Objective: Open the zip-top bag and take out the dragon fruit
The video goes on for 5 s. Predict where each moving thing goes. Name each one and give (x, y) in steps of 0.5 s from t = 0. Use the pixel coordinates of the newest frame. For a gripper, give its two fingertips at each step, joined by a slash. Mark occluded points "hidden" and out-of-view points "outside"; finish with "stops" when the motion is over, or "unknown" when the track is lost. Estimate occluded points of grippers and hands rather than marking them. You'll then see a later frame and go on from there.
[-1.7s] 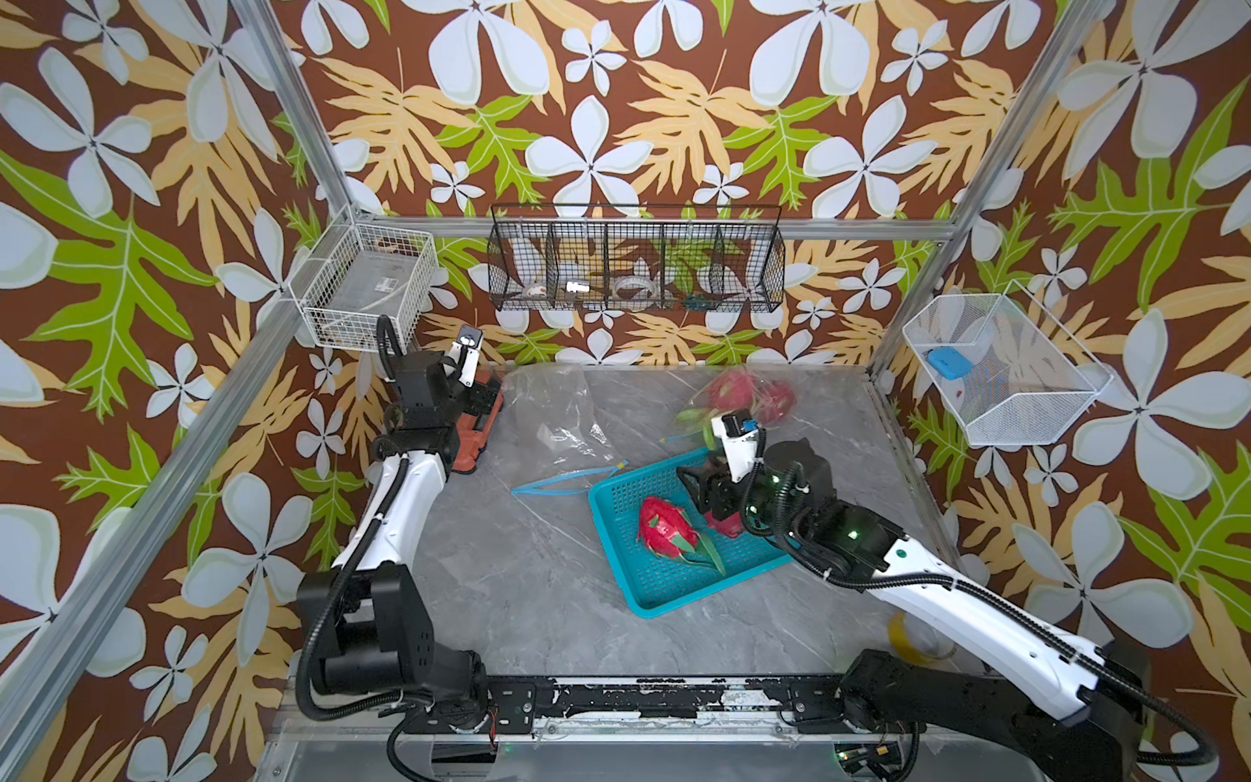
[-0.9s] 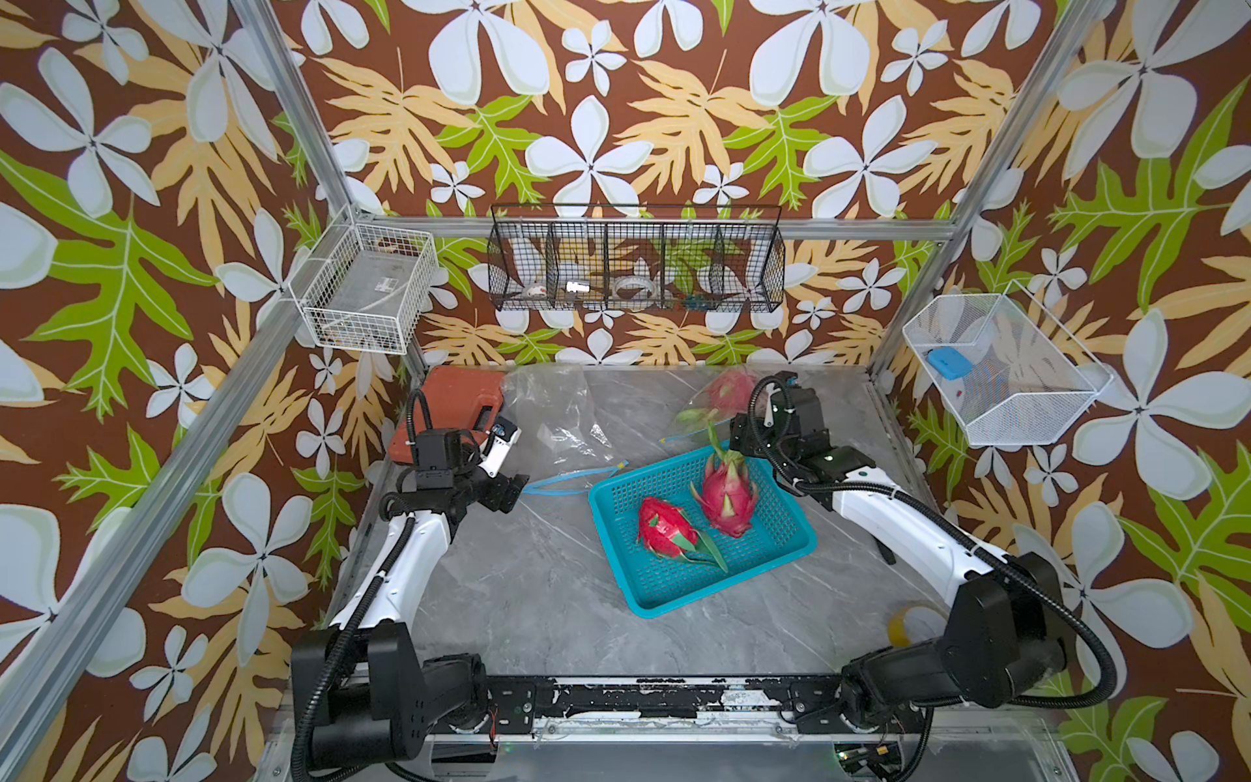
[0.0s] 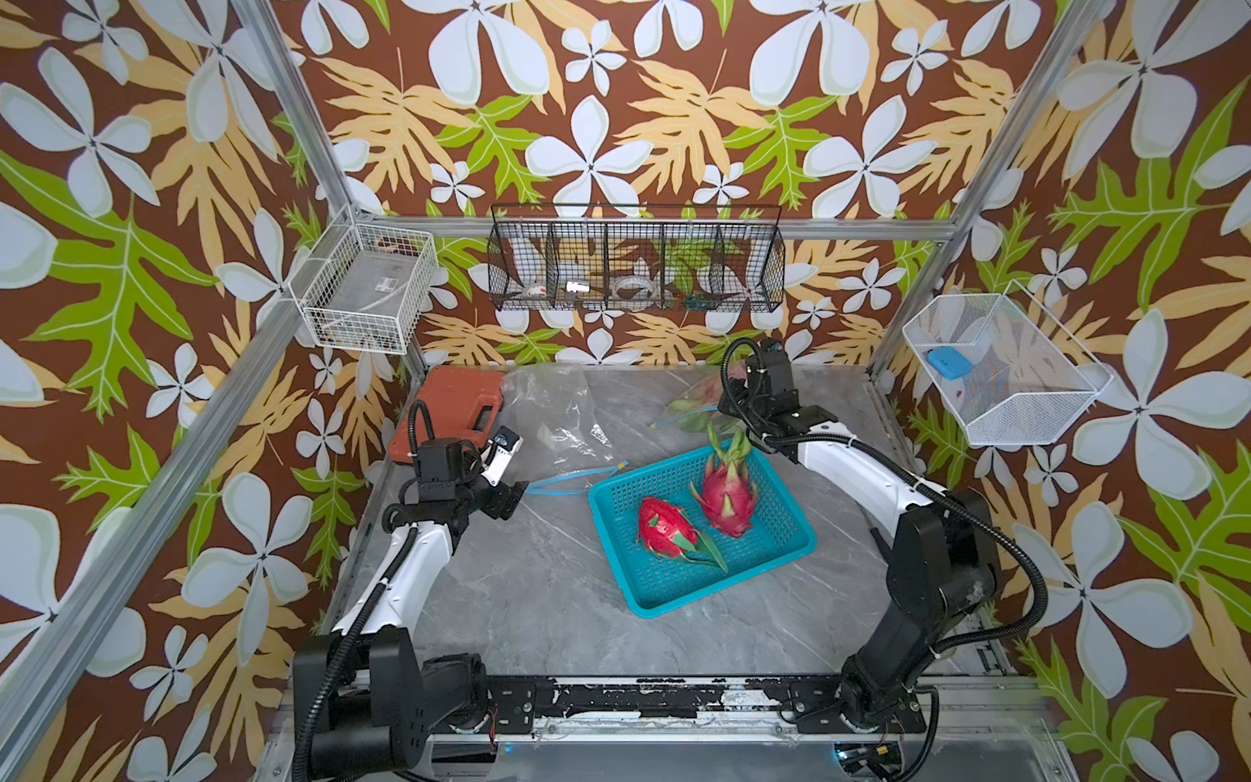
clear zip-top bag with white label: (731, 399) (662, 401) (612, 424) (562, 450) (546, 480) (564, 496) (570, 491) (562, 485) (557, 483) (557, 487) (552, 465)
large pink dragon fruit: (717, 393) (652, 398) (604, 426) (550, 457) (536, 491) (559, 499) (562, 484) (557, 492) (550, 493) (549, 495) (547, 473)
small dark red dragon fruit: hidden (665, 405) (650, 421) (591, 445) (560, 469) (563, 474) (566, 466) (562, 465) (557, 465) (557, 469) (557, 455)
robot's left gripper: (492, 462)/(525, 483) (487, 452)/(523, 474) (484, 447)/(520, 469) (495, 488)/(521, 524) (472, 488)/(501, 525) (515, 500)/(539, 542) (571, 496)/(586, 543) (580, 514)/(587, 558) (570, 506)/(578, 531) (565, 506)/(573, 529) (528, 487)/(553, 524)
robot's right gripper: (732, 389)/(734, 389) (695, 338)/(696, 338) (620, 347)/(621, 347) (552, 357)/(553, 357) (519, 388)/(521, 388) (549, 400)/(550, 399) (611, 402)/(613, 402) (620, 402)/(645, 401) (622, 426)/(643, 401) (560, 451)/(564, 447) (568, 414)/(569, 415)

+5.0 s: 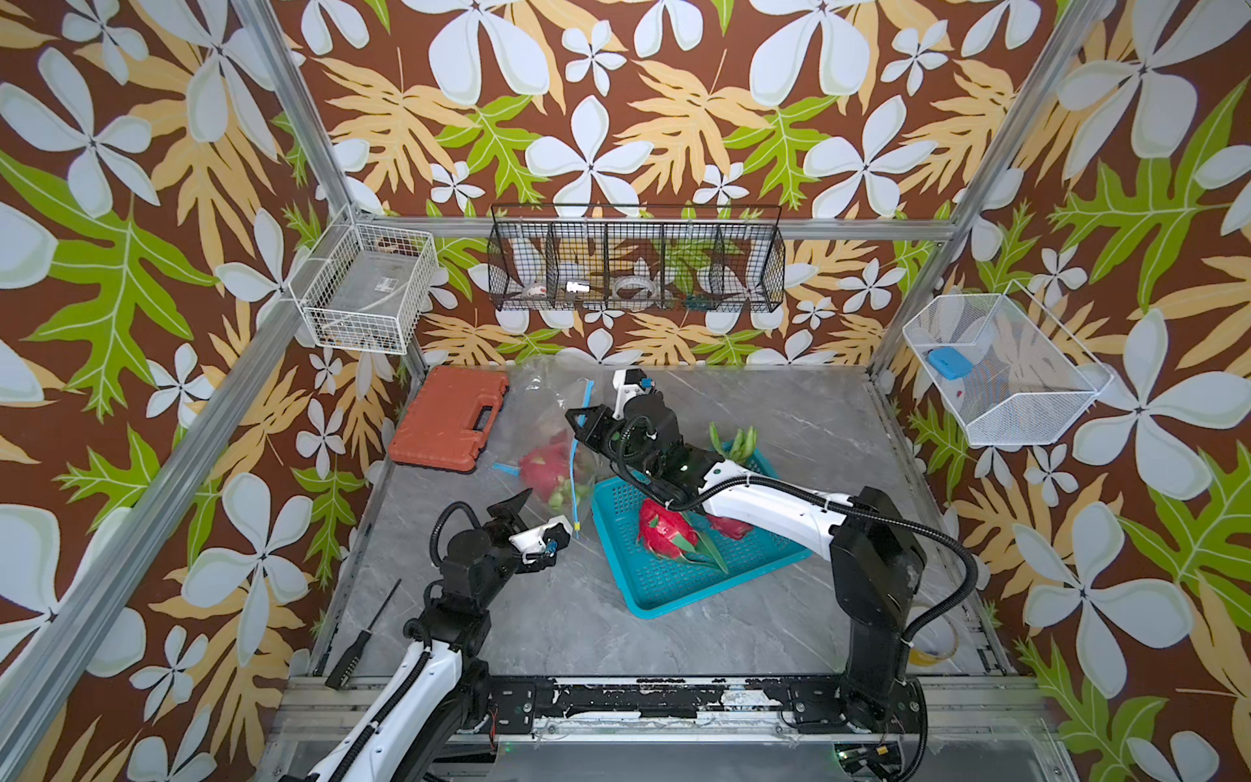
clear zip-top bag with white label: (551, 463) (565, 458) (579, 448) (579, 442) (567, 450) (567, 459) (561, 466) (549, 478) (539, 492) (551, 493) (554, 500)
large pink dragon fruit: (547, 471) (557, 466) (573, 459) (572, 459) (552, 465) (550, 470) (546, 474) (534, 484) (523, 497) (536, 489) (535, 492)
small dark red dragon fruit: (557, 454) (579, 456) (591, 458) (586, 466) (570, 478) (564, 482) (555, 488) (549, 505) (551, 527) stops
empty clear zip-top bag: (553, 411) (567, 406) (582, 405) (591, 406) stops
robot's left gripper: (529, 490)/(554, 527) (550, 489)/(581, 526) (560, 491)/(576, 507) (525, 450)/(527, 451) (540, 416)/(541, 418) (547, 438)/(548, 440) (541, 445)/(542, 447) (483, 420)/(514, 463) (504, 439)/(517, 461) (508, 449)/(513, 456) (511, 451)/(512, 454)
robot's right gripper: (567, 413)/(568, 413) (589, 405)/(590, 406) (589, 404)/(589, 404) (595, 380)/(602, 385) (598, 429)/(614, 407) (572, 453)/(572, 417) (549, 438)/(549, 435) (547, 425)/(547, 424) (531, 429)/(531, 428) (546, 446)/(546, 446) (535, 487)/(535, 464)

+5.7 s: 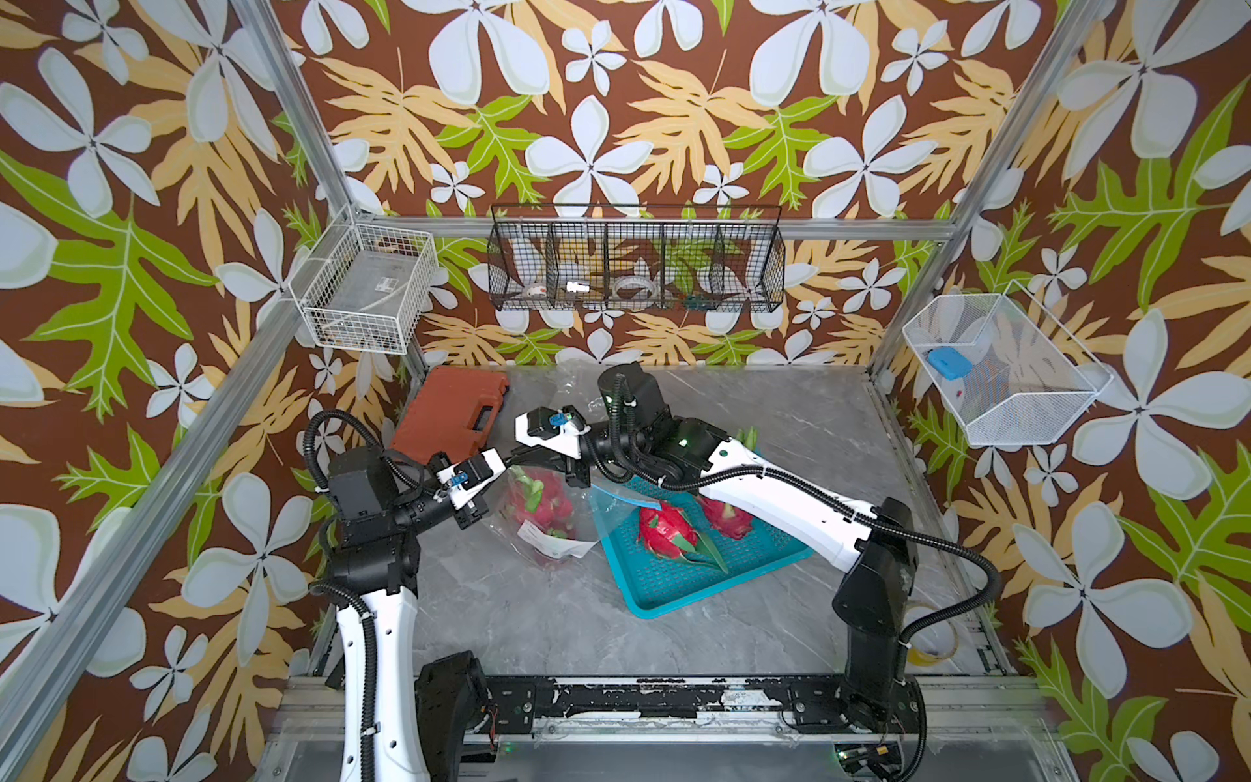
clear zip-top bag with white label: (559, 506) (569, 506) (559, 506) (559, 506) (557, 505) (540, 501) (536, 491) (540, 492) (548, 506) stops
small dark red dragon fruit: (551, 536) (553, 538) (551, 540) (551, 540) (550, 540) (535, 541) (524, 531) (528, 539) stops
robot's left gripper: (511, 458)/(512, 460) (506, 453)/(507, 456) (507, 441)/(520, 465) (513, 455)/(515, 460) (508, 450)/(509, 452) (483, 428)/(484, 429) (473, 417)/(474, 419) (481, 421)/(482, 423) (516, 454)/(517, 456) (522, 467)/(523, 469) (521, 464)/(522, 465)
robot's right gripper: (512, 461)/(512, 458) (541, 452)/(542, 449) (526, 453)/(526, 451) (519, 455)/(519, 453) (527, 459)/(527, 456) (568, 458)/(568, 455) (608, 481)/(609, 479) (632, 496)/(636, 485) (597, 484)/(606, 457) (596, 472)/(597, 469) (609, 480)/(609, 480)

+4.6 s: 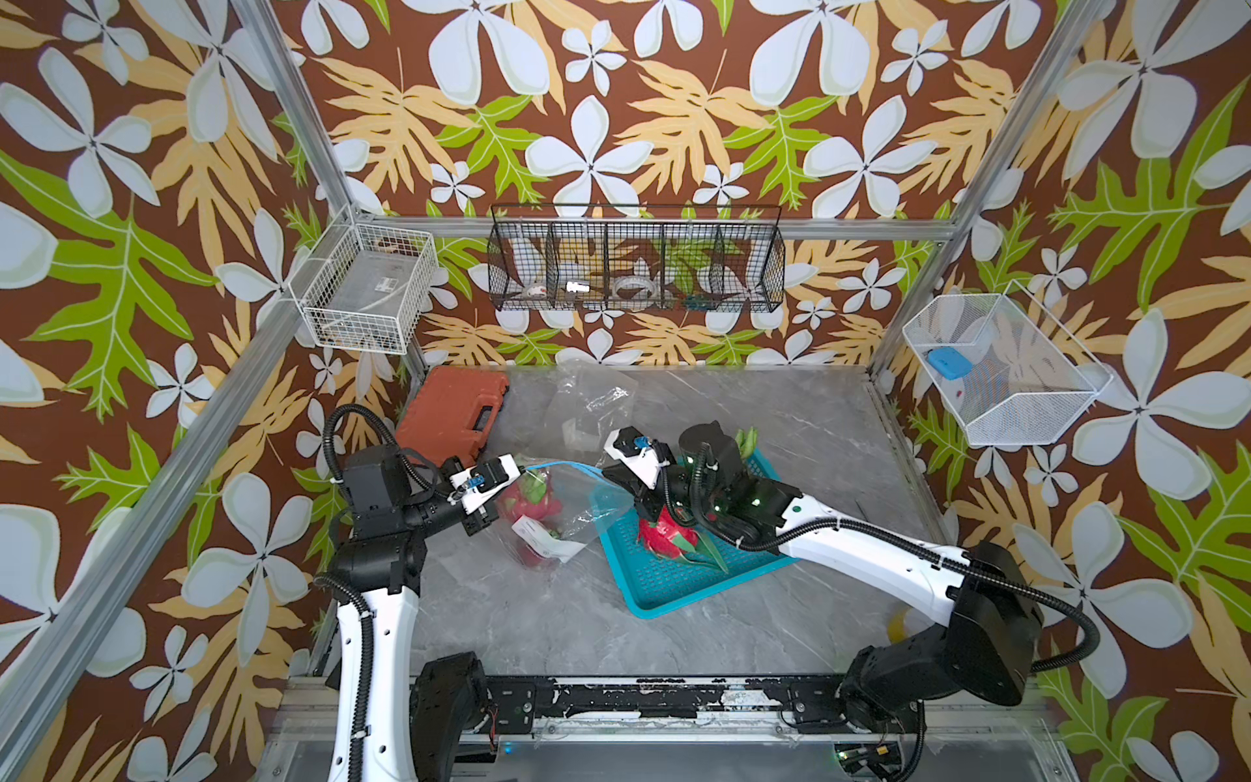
clear zip-top bag with white label: (553, 510) (553, 510) (552, 510) (541, 512) (530, 515) (526, 518) (530, 514) (536, 508) (536, 509) (533, 506) (534, 499)
robot's left gripper: (522, 467)/(523, 469) (521, 464)/(522, 465) (520, 463)/(521, 465) (520, 461)/(521, 463) (520, 462)/(521, 464) (516, 461)/(517, 463) (515, 461)/(516, 463) (475, 436)/(505, 472) (470, 467)/(492, 498) (486, 490)/(491, 500) (479, 488)/(480, 490)
robot's right gripper: (603, 474)/(604, 473) (606, 480)/(606, 479) (593, 479)/(594, 478) (553, 505)/(563, 481) (513, 519)/(528, 473) (484, 502)/(495, 469) (505, 477)/(506, 476) (529, 470)/(530, 469) (529, 475)/(529, 474) (530, 479)/(530, 479) (551, 483)/(552, 482)

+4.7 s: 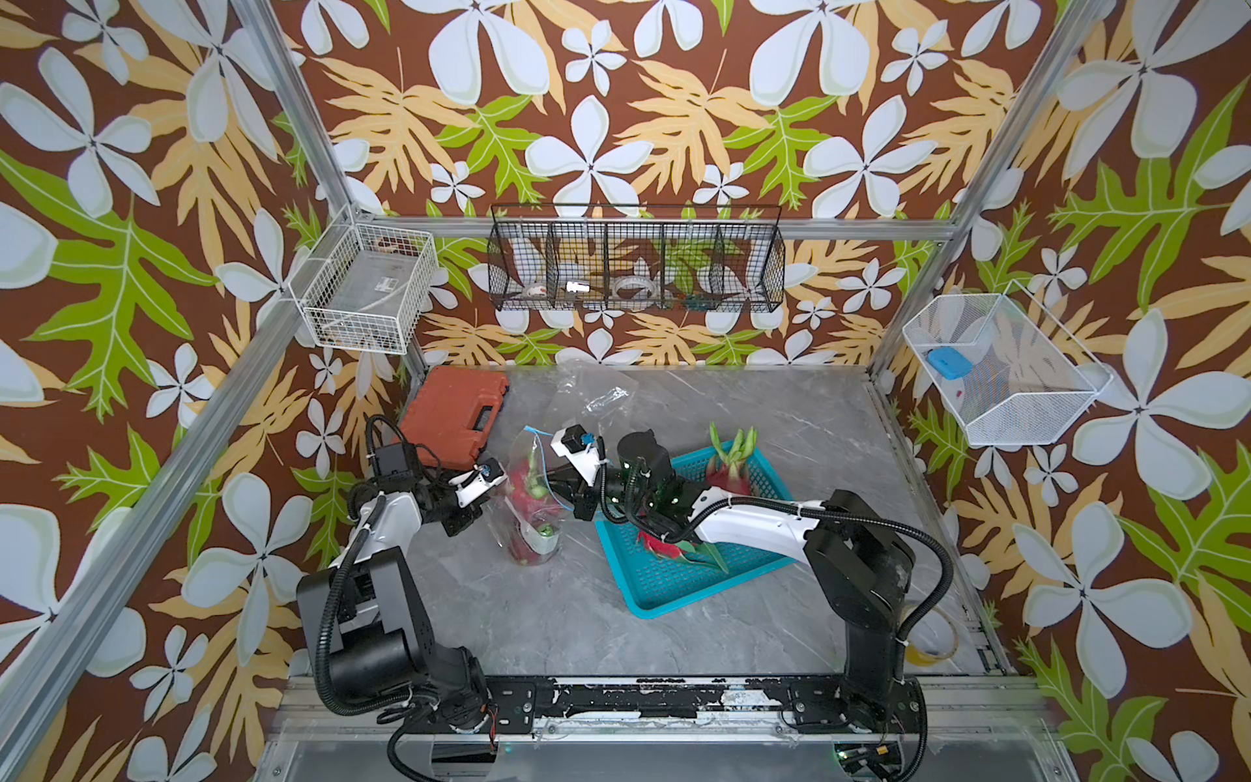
large pink dragon fruit: (532, 491) (540, 489) (547, 488) (551, 487) (553, 489) (560, 492) (563, 478) (568, 467) (576, 448) (603, 440) (653, 456)
robot's left gripper: (486, 497)/(487, 499) (471, 480)/(472, 482) (456, 469)/(463, 477) (484, 441)/(502, 481) (508, 430)/(515, 471) (526, 456)/(529, 486) (502, 492)/(504, 499) (502, 487)/(503, 489) (497, 495)/(497, 497) (492, 498)/(493, 499) (493, 466)/(497, 474)
robot's right gripper: (538, 481)/(539, 480) (564, 484)/(564, 483) (583, 481)/(583, 480) (569, 475)/(569, 474) (558, 468)/(558, 467) (572, 463)/(572, 462) (572, 448)/(573, 447) (566, 437)/(567, 436) (581, 429)/(581, 429) (626, 419)/(626, 419) (675, 426)/(676, 425)

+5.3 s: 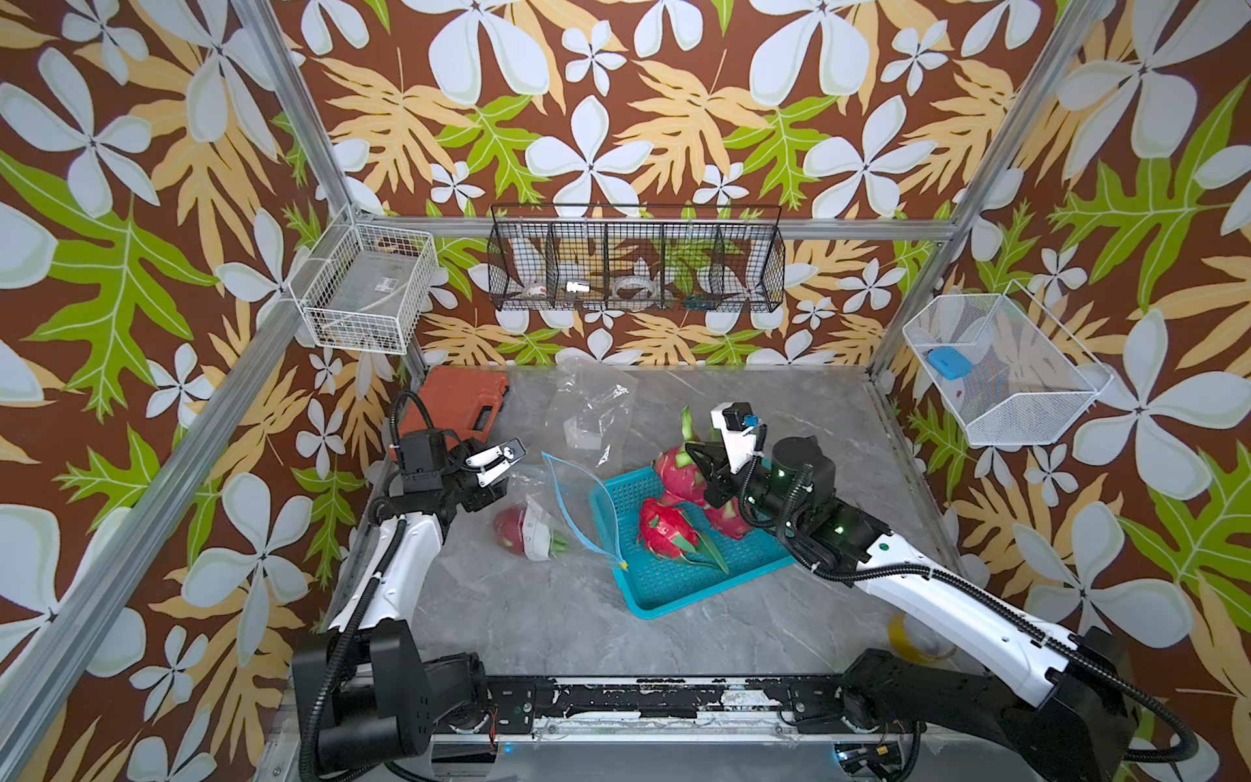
robot's left gripper: (485, 447)/(504, 478) (458, 470)/(485, 501) (466, 485)/(490, 517) (466, 493)/(490, 524) (467, 497)/(490, 528) (469, 503)/(492, 534) stops
robot's right gripper: (686, 446)/(687, 445) (681, 458)/(682, 457) (717, 470)/(750, 463) (726, 420)/(771, 415) (584, 483)/(592, 476) (576, 487)/(586, 479) (589, 502)/(590, 501) (571, 509)/(582, 500) (549, 544)/(563, 528) (561, 534)/(570, 526) (550, 546)/(565, 532)

